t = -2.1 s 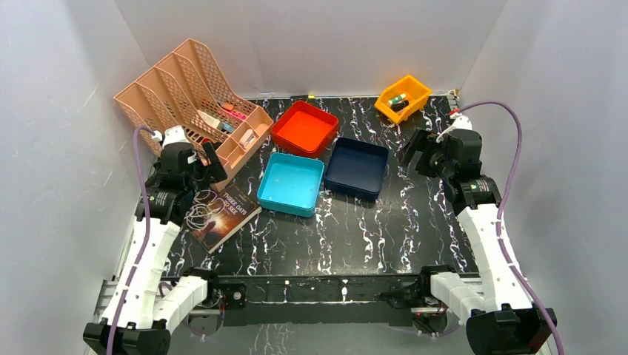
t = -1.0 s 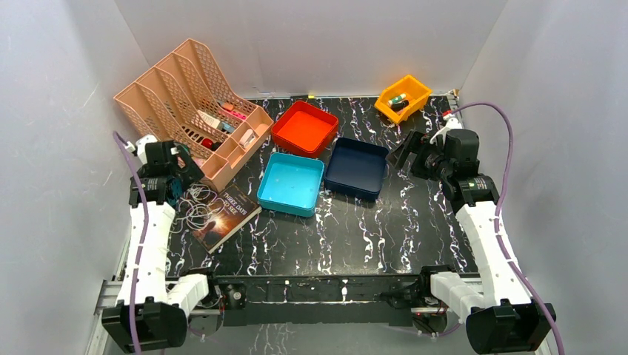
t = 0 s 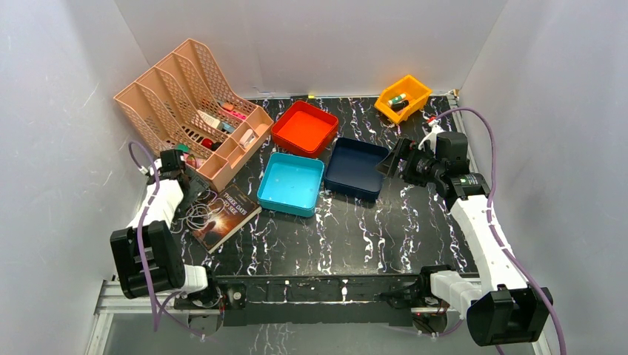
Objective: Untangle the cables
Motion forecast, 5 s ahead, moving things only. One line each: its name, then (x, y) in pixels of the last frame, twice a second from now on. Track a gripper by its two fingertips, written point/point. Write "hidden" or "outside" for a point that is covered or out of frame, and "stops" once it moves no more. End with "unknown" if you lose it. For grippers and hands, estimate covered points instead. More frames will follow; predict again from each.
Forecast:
short white cable: (201, 210) (200, 211) (198, 211) (190, 204) (208, 198) (261, 213) (321, 232) (345, 224) (344, 218) stops
long white cable: (197, 213) (197, 215) (195, 215) (188, 209) (206, 204) (258, 219) (318, 237) (343, 229) stops
thin brown cable: (196, 203) (196, 203) (194, 203) (187, 197) (204, 194) (258, 210) (322, 230) (347, 228) stops
robot's left gripper: (179, 215)/(200, 194) (180, 221)/(197, 199) (183, 213)/(187, 208) (174, 194)/(175, 192) (206, 191)/(207, 190) (241, 204)/(242, 203) (288, 222)/(290, 222) (342, 218)/(344, 218) (337, 207)/(350, 209) (324, 196)/(341, 200) (304, 190)/(320, 191)
robot's right gripper: (376, 167)/(397, 174) (375, 168)/(396, 174) (375, 168)/(396, 174) (376, 167)/(396, 173) (377, 166)/(398, 172) (379, 165)/(400, 171) (380, 165)/(402, 170) (386, 164)/(408, 169) (387, 167)/(409, 174) (387, 176)/(409, 184) (368, 185)/(384, 186)

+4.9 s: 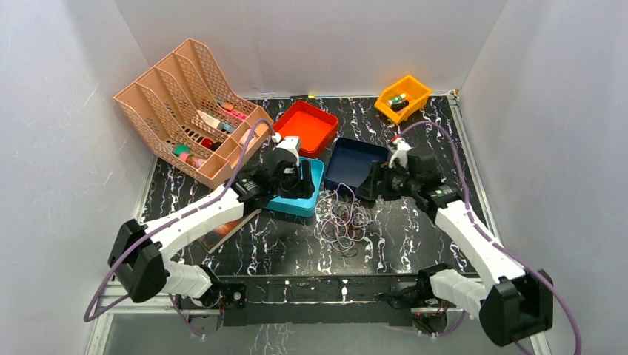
short white cable: (343, 215) (343, 215) (343, 215) (343, 214) (342, 202) (341, 189) (341, 187) (350, 174) (354, 170) (355, 168) (358, 155)
robot's left gripper: (298, 187)/(314, 189) (289, 191)/(306, 192) (289, 192)/(306, 193) (287, 191)/(305, 192) (289, 181)/(308, 186) (303, 169)/(320, 182) (314, 171)/(329, 185) (315, 181)/(328, 195) (325, 185)/(336, 201) (348, 193)/(356, 211) (359, 210)/(361, 215)
robot's right gripper: (356, 191)/(372, 190) (347, 194)/(361, 193) (344, 192)/(356, 190) (343, 194)/(344, 194) (344, 177)/(344, 177) (348, 166)/(348, 166) (347, 164)/(347, 164) (359, 147)/(359, 147) (365, 133)/(365, 133) (363, 132)/(363, 132) (370, 112)/(370, 112)

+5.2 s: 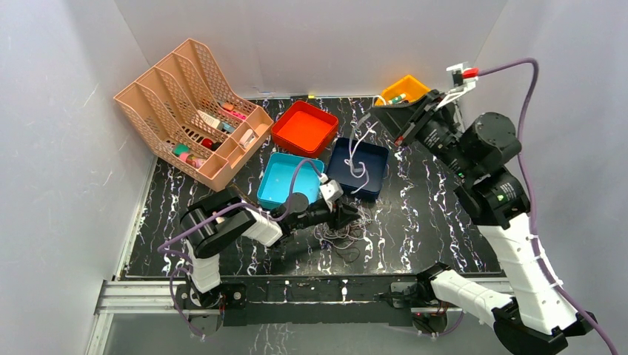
short white cable: (360, 148) (369, 136) (374, 135) (353, 134) (332, 133) (311, 112) (302, 119) (298, 128) (298, 133) stops
robot's left gripper: (359, 211)/(361, 216) (351, 215)/(355, 222) (337, 192)/(349, 209) (277, 175)/(303, 183) (244, 183)/(272, 183) (239, 184)/(269, 184) (239, 185)/(270, 184) (240, 184)/(271, 181) (238, 186)/(268, 183) (240, 184)/(271, 184) (248, 183)/(278, 185)
robot's right gripper: (373, 107)/(373, 107) (390, 81)/(390, 81) (392, 92)/(392, 92) (369, 102)/(369, 102) (336, 97)/(336, 97) (315, 63)/(315, 63) (305, 86)/(305, 86) (306, 106)/(306, 106) (306, 123)/(310, 121) (309, 114)/(321, 110) (316, 118)/(329, 114)

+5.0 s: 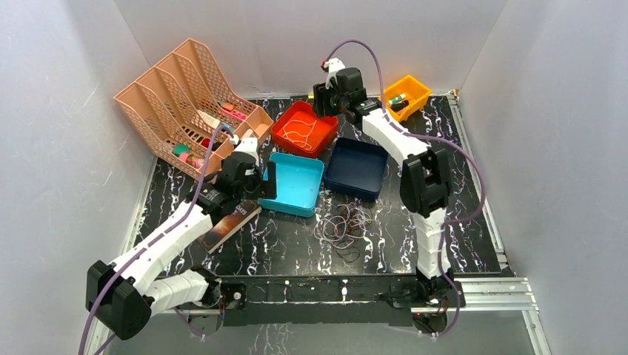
robot's left gripper: (244, 184)/(275, 185) (258, 183)/(286, 188) (313, 210)/(331, 220) (325, 218)/(338, 225) (325, 224)/(334, 229) (328, 228)/(329, 228) (329, 214)/(330, 215) (328, 208)/(329, 209) (328, 207)/(329, 208) (328, 207)/(329, 208) (331, 197)/(332, 198)
robot's right gripper: (313, 109)/(326, 105) (332, 144)/(346, 141) (359, 194)/(369, 194) (360, 205)/(370, 205) (360, 205)/(369, 206) (359, 205)/(368, 206) (356, 199)/(368, 198) (351, 197)/(363, 193) (349, 198)/(361, 194) (349, 199)/(361, 194) (339, 200)/(351, 194)

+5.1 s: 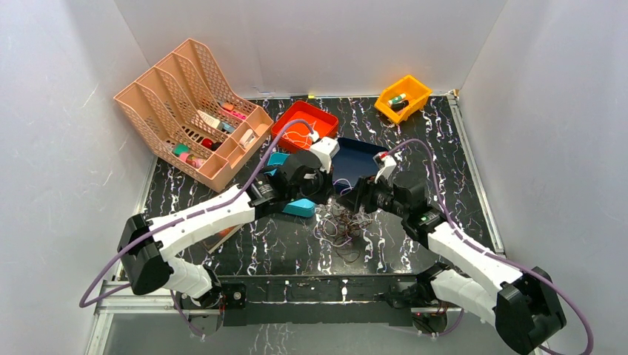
long white cable: (339, 215) (338, 193) (335, 168) (335, 146) (335, 140) (334, 139) (333, 140) (328, 155) (331, 161) (342, 151) (351, 135)
robot's left gripper: (334, 190)/(335, 191) (332, 152)/(334, 153) (326, 112)/(328, 113) (327, 76)/(329, 77) (324, 64)/(326, 65) (323, 62)/(325, 64) (321, 63)/(323, 64) (318, 67)/(319, 68) (298, 99)/(300, 100) (294, 129)/(296, 129) (293, 138)/(294, 139)
robot's right gripper: (337, 198)/(350, 195) (337, 200)/(349, 198) (344, 217)/(357, 215) (353, 214)/(369, 209) (355, 193)/(372, 184) (331, 189)/(344, 177) (310, 190)/(318, 183) (313, 184)/(314, 183) (329, 157)/(329, 157) (347, 135)/(347, 135) (356, 111)/(356, 111)

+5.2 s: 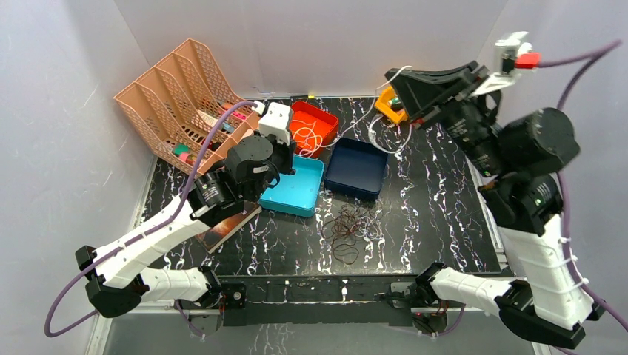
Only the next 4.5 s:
long white cable: (355, 128) (333, 137) (322, 132) (313, 126) (308, 127) (307, 130) (308, 133) stops
robot's left gripper: (295, 142)/(296, 142) (296, 143)/(298, 143) (289, 136)/(290, 136) (291, 120)/(293, 120) (291, 126)/(292, 125) (285, 126)/(291, 125) (278, 132)/(287, 131) (273, 128)/(284, 128) (273, 129)/(284, 128) (294, 137)/(306, 140)
robot's right gripper: (389, 69)/(389, 69) (348, 84)/(348, 84) (316, 88)/(316, 88) (310, 74)/(310, 74) (299, 82)/(299, 82) (298, 97)/(298, 97) (304, 107)/(304, 107) (294, 123)/(298, 121) (307, 124)/(317, 119) (344, 146)/(355, 144)

